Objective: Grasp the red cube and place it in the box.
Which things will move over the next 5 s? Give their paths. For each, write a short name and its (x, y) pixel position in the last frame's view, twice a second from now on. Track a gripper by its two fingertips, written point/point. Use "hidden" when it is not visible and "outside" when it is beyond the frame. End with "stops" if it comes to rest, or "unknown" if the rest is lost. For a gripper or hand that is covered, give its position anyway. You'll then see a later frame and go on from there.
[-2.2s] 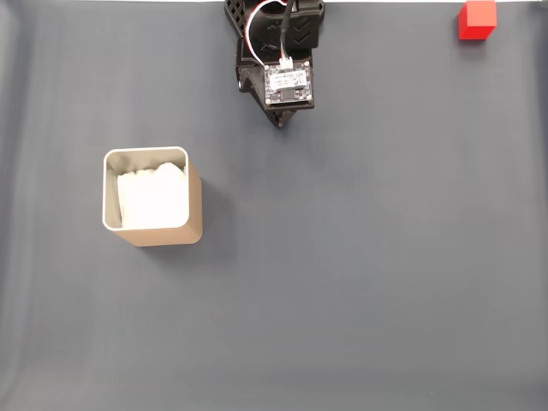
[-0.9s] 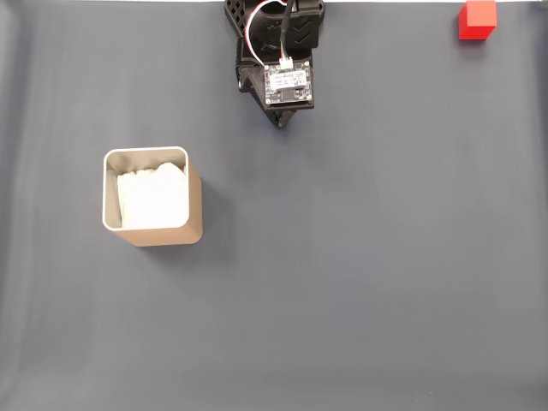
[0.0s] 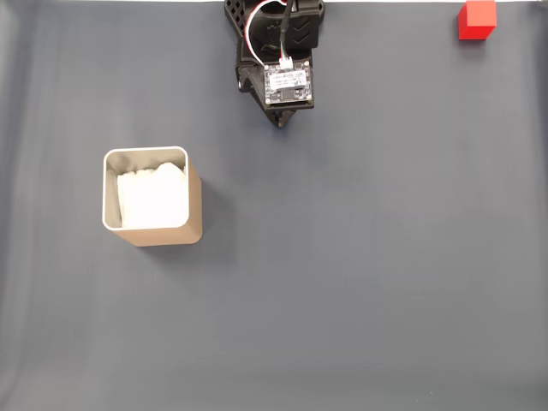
black robot gripper: (277, 126)/(282, 127) (277, 126)/(282, 127) (277, 126)/(282, 127) (277, 126)/(282, 127) (277, 126)/(281, 127) (276, 125)/(280, 127) (268, 136)/(274, 138) (303, 125)/(311, 125) (353, 97)/(360, 94) (402, 35)/(410, 30) (411, 8)/(417, 3)

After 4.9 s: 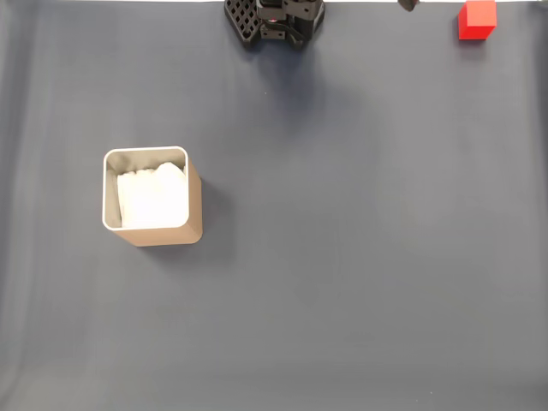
black robot gripper: (409, 10)/(415, 4) (436, 7)/(441, 0) (474, 18)/(480, 0) (483, 26)/(492, 0) (482, 27)/(492, 0) (481, 28)/(492, 0) (475, 33)/(489, 0) (468, 42)/(485, 0) (472, 48)/(488, 0) (474, 52)/(490, 2) (483, 45)/(495, 3)

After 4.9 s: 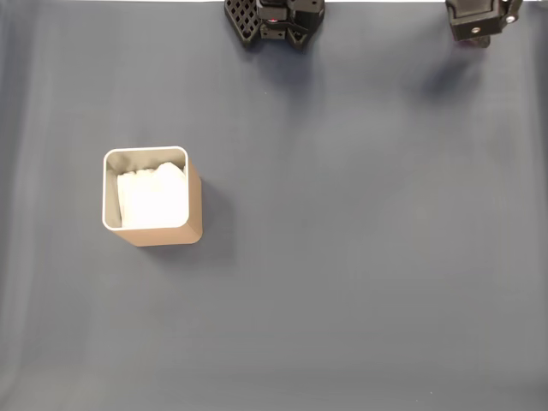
red cube: (477, 20) (477, 20) (476, 23) (472, 31) (461, 47) (444, 83) (427, 119) (396, 157) (329, 176) (254, 178) (202, 177)
black robot gripper: (483, 46)/(497, 2) (483, 39)/(489, 8) (480, 39)/(483, 13) (473, 45)/(478, 20) (461, 60)/(470, 36) (438, 97)/(457, 72) (415, 134)/(444, 109) (378, 171)/(418, 150) (307, 182)/(355, 178) (232, 182)/(280, 189) (181, 174)/(226, 194)

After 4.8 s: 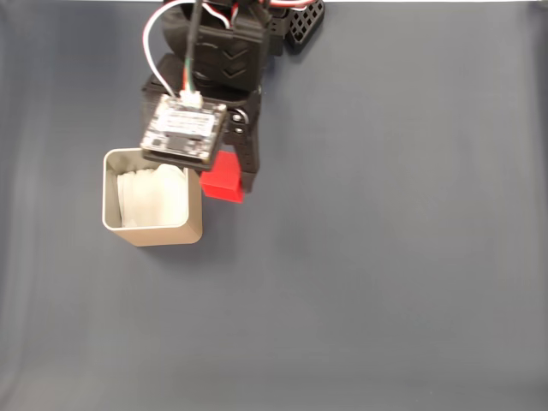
red cube: (222, 176) (172, 179) (135, 182) (135, 174) (142, 165) (140, 165) (150, 188) (158, 204) stops
black robot gripper: (201, 175)/(247, 191) (151, 172)/(194, 198) (115, 173)/(155, 204) (116, 164)/(155, 195) (123, 155)/(161, 186) (121, 154)/(158, 186) (119, 156)/(172, 196) (118, 158)/(182, 203) (117, 159)/(166, 192) (147, 164)/(165, 175) (223, 163)/(230, 166)

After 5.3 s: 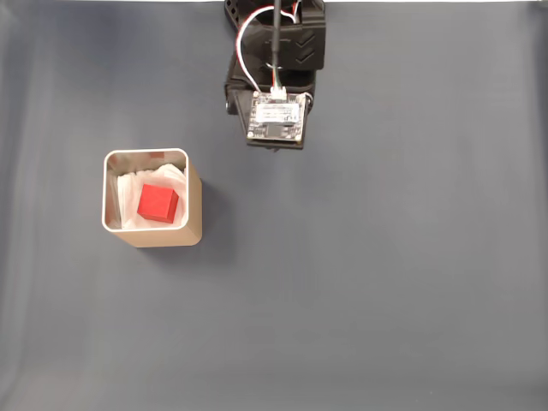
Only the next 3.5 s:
black robot gripper: (271, 148)/(277, 151) (269, 135)/(274, 138) (269, 130)/(273, 131) (274, 125)/(279, 126) (283, 125)/(288, 126) stops

